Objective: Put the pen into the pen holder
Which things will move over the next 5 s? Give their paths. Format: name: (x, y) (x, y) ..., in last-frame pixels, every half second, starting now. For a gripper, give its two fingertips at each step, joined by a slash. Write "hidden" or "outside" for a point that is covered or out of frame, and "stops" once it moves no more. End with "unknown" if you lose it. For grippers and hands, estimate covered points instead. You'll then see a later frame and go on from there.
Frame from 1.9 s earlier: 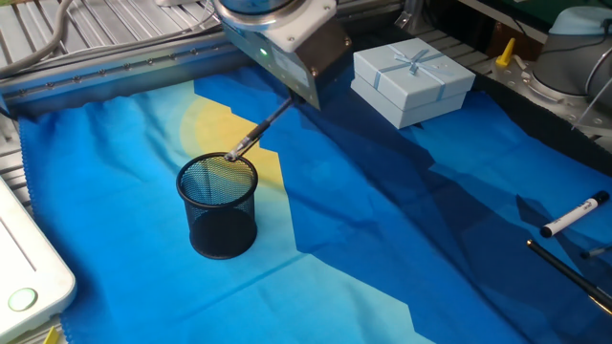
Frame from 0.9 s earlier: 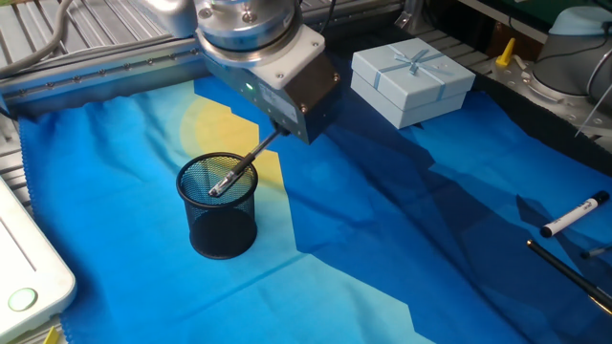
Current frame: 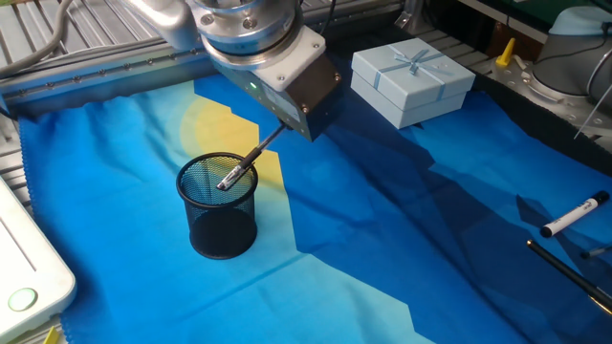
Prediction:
black and clear pen: (252, 157) (252, 157) (252, 158) (259, 169) (224, 189) (219, 191) stops
gripper: (295, 115)/(291, 112) (293, 116)/(289, 113) (297, 119)/(283, 110) (305, 124)/(277, 106) (304, 126)/(275, 108) (277, 143)/(251, 122) (253, 159)/(233, 137) (244, 140)/(234, 129) (221, 135)/(219, 131) (213, 142)/(210, 138) (207, 159)/(205, 155)

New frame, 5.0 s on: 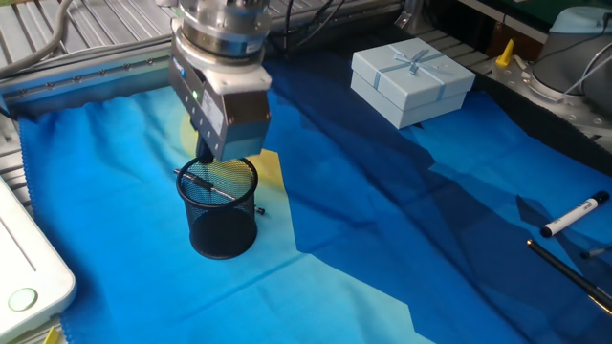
black mesh pen holder: (219, 204) (229, 222) (235, 231) (236, 231) (236, 231) (236, 231) (236, 231) (235, 234) (233, 237) (231, 241) (230, 243)
gripper: (207, 157)/(205, 153) (203, 178)/(201, 174) (208, 191)/(206, 188) (207, 179)/(205, 175) (211, 174)/(202, 164) (217, 188)/(199, 168) (234, 181)/(203, 168) (227, 184)/(190, 177) (234, 187)/(216, 183) (251, 175)/(247, 172) (240, 160)/(236, 157)

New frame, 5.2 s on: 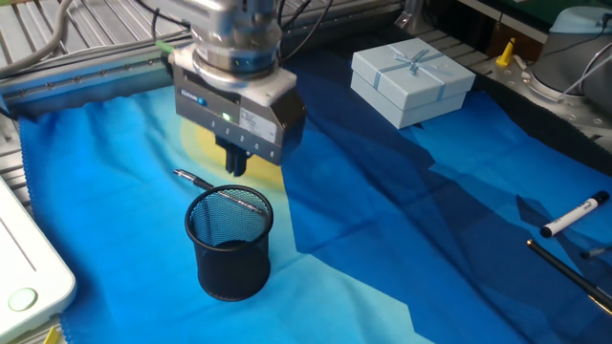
gripper: (240, 169)/(236, 166) (236, 187)/(231, 186) (239, 202)/(203, 195) (224, 206)/(187, 202) (234, 200)/(188, 195) (225, 177)/(219, 176) (193, 176)/(187, 176) (199, 182)/(193, 182) (200, 157)/(195, 159) (222, 159)/(217, 160) (248, 155)/(243, 156)

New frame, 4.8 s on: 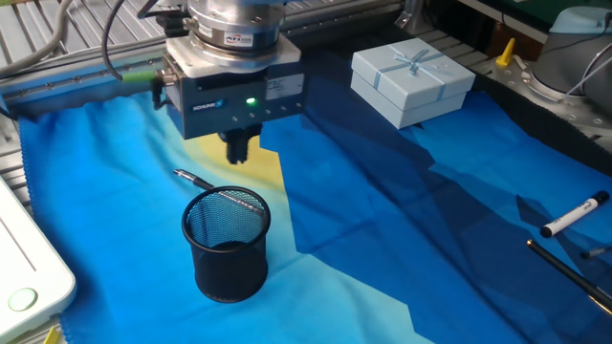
gripper: (240, 159)/(235, 160) (255, 151)/(250, 152) (250, 153)/(244, 154) (242, 151)/(237, 151) (223, 143)/(218, 144) (188, 155)/(183, 156) (173, 174)/(168, 176) (185, 183)/(170, 188) (192, 175)/(176, 180) (186, 175)/(181, 177) (182, 176)/(177, 177)

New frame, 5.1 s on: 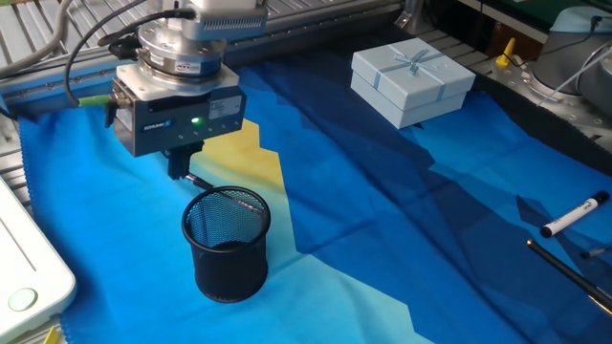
gripper: (182, 176)/(177, 177) (194, 166)/(154, 179) (194, 170)/(150, 185) (210, 172)/(170, 190) (218, 167)/(180, 185) (214, 176)/(173, 193) (207, 175)/(195, 180) (194, 167)/(189, 169) (182, 173)/(177, 175) (207, 169)/(158, 190) (206, 160)/(163, 180)

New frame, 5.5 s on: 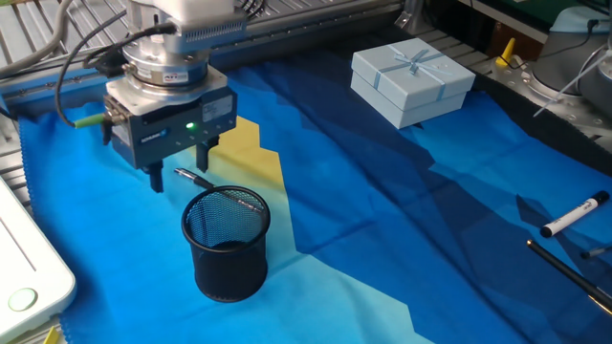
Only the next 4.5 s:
black and clear pen: (219, 191) (219, 191) (219, 191) (219, 191) (219, 191) (219, 191) (218, 192) (215, 192) (213, 182) (211, 173)
gripper: (204, 170)/(161, 190) (219, 166)/(179, 188) (220, 165)/(179, 186) (218, 167)/(177, 188) (217, 170)/(176, 191) (209, 176)/(182, 189) (198, 180)/(194, 182) (199, 179)/(195, 181) (201, 172)/(196, 174) (198, 154)/(192, 156)

